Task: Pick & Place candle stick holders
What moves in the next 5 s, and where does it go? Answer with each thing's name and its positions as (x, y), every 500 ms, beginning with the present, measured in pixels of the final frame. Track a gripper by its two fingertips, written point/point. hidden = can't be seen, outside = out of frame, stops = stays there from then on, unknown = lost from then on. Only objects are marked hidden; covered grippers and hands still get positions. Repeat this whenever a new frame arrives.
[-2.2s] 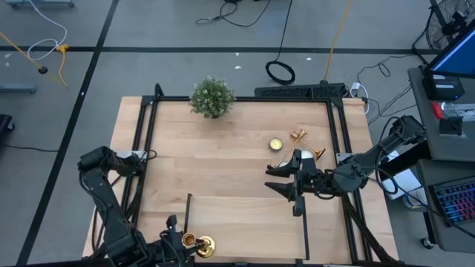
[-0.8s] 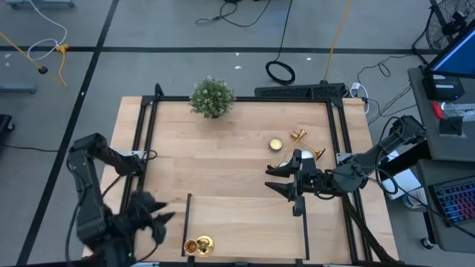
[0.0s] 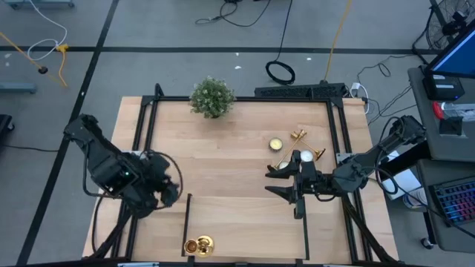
robot's left gripper: (171, 179)/(179, 187) (165, 246)/(165, 247) outside outside (211, 266)/(211, 266) (208, 263)/(208, 263) (209, 257)/(209, 257) (210, 252)/(210, 252) (210, 250)/(210, 250) (211, 248)/(211, 248) (203, 264)/(203, 264)
robot's right gripper: (265, 186)/(265, 175) (265, 186)/(265, 175) (265, 181)/(265, 171) (265, 187)/(265, 176) (266, 197)/(265, 187) stops

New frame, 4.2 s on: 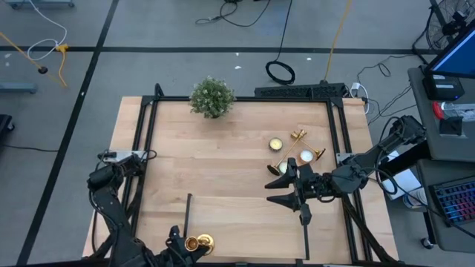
robot's left gripper: (210, 248)/(210, 248) (210, 250)/(210, 250) (190, 266)/(190, 266) (192, 227)/(192, 227) (192, 224)/(192, 224) (190, 226)/(190, 226) (178, 239)/(178, 239) (152, 244)/(152, 244) (147, 242)/(147, 242) (152, 240)/(152, 240) (164, 235)/(164, 235)

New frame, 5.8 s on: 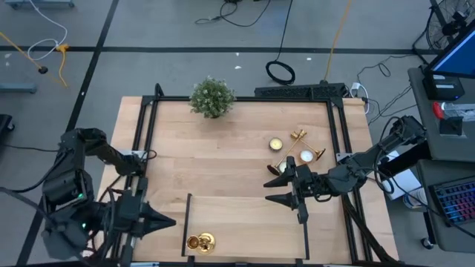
robot's left gripper: (177, 224)/(177, 224) (198, 209)/(198, 209) (215, 196)/(215, 196) (229, 173)/(229, 173) (235, 150)/(235, 150) (236, 134)/(236, 134) (236, 139)/(236, 139) (228, 144)/(228, 144) (227, 154)/(227, 154) (226, 151)/(226, 151) (225, 148)/(225, 148)
robot's right gripper: (265, 197)/(264, 186) (265, 197)/(264, 186) (265, 197)/(264, 186) (266, 199)/(264, 188) (259, 184)/(259, 174) (252, 157)/(254, 148) (252, 151)/(255, 143) (260, 143)/(265, 137) (272, 136)/(277, 131) (273, 149)/(283, 144) (276, 150)/(288, 142)

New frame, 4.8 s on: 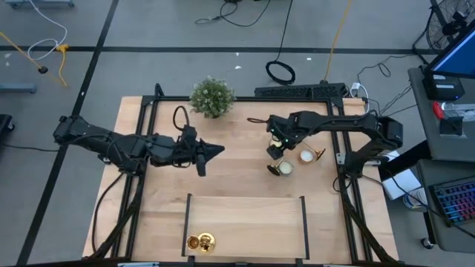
yellow candle in grey cup: (275, 145) (275, 145) (275, 145) (275, 145) (275, 145) (275, 144) (275, 144) (272, 141) (257, 139) (255, 137) (251, 134)
robot's left gripper: (225, 147)/(225, 148) (225, 148)/(225, 148) (225, 151)/(225, 151) (225, 152)/(225, 152) (225, 151)/(225, 152) (225, 151)/(225, 152) (225, 152)/(225, 152) (225, 152)/(225, 153) (225, 153)/(225, 154) (213, 146)/(213, 146) (228, 143)/(229, 146)
robot's right gripper: (275, 154)/(287, 146) (275, 147)/(288, 140) (272, 152)/(284, 144) (267, 148)/(279, 141) (265, 148)/(276, 140) (264, 150)/(276, 143) (265, 150)/(276, 144) (261, 151)/(271, 145) (252, 146)/(260, 140) (249, 143)/(257, 138) (246, 140)/(253, 136)

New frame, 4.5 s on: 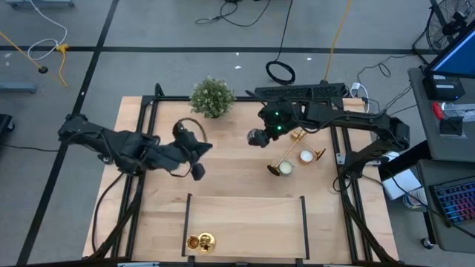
yellow candle in grey cup: (255, 137) (251, 134) (247, 131) (247, 131) (247, 131) (248, 131) (249, 131) (249, 131) (245, 133) (233, 140) (224, 151)
robot's left gripper: (213, 146)/(213, 146) (228, 143)/(229, 146) (235, 127)/(242, 144) (241, 123)/(248, 143) (243, 119)/(250, 138) (245, 119)/(252, 138) (246, 119)/(253, 138) (247, 121)/(253, 137) (242, 125)/(250, 139) (231, 132)/(239, 146) (221, 150)/(226, 163)
robot's right gripper: (249, 143)/(257, 138) (246, 140)/(253, 136) (242, 135)/(249, 132) (240, 134)/(247, 131) stops

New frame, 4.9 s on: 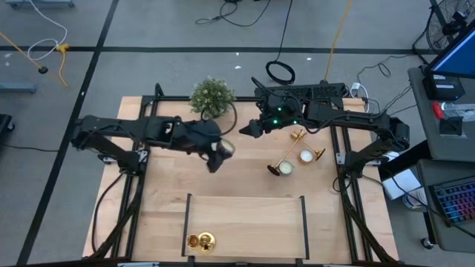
yellow candle in grey cup: (226, 148) (220, 162) (214, 176) (208, 189) (211, 207) (212, 204) (212, 204) (209, 206) stops
robot's left gripper: (224, 141)/(230, 155) (211, 169)/(208, 179) (207, 176)/(198, 188) (213, 185)/(208, 200) (218, 203)/(209, 218) (217, 200)/(211, 216) (218, 199)/(212, 216) (217, 199)/(211, 216) (217, 201)/(211, 216) (221, 197)/(216, 213) (216, 193)/(212, 206)
robot's right gripper: (240, 132)/(247, 128) (235, 129)/(241, 126) (232, 132)/(238, 129) (232, 133)/(238, 130) (232, 134)/(238, 130) (232, 136)/(237, 133) (232, 136)/(237, 133) (232, 137)/(237, 133) (232, 137)/(238, 133) (232, 142)/(237, 137) (233, 162)/(237, 156)

